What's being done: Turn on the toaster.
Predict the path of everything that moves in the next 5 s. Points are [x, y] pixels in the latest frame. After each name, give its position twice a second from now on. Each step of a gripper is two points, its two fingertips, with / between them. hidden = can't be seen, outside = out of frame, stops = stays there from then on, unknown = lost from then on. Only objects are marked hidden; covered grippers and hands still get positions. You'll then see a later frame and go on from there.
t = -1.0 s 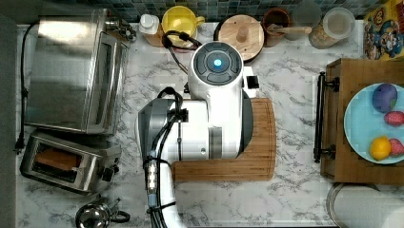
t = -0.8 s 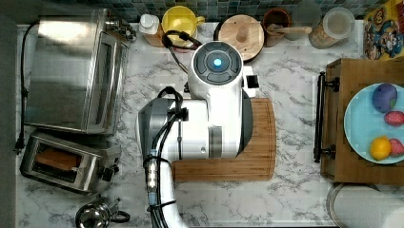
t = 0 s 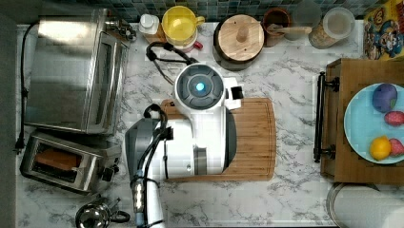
gripper: [199, 110]/[194, 106] [167, 130]/[161, 127] [135, 153]/[129, 152] [122, 170]/[116, 169] [108, 182]/[101, 182] [100, 178]/[94, 178] [107, 176]/[102, 175] [116, 173]/[111, 173] [118, 170]/[113, 170] stops

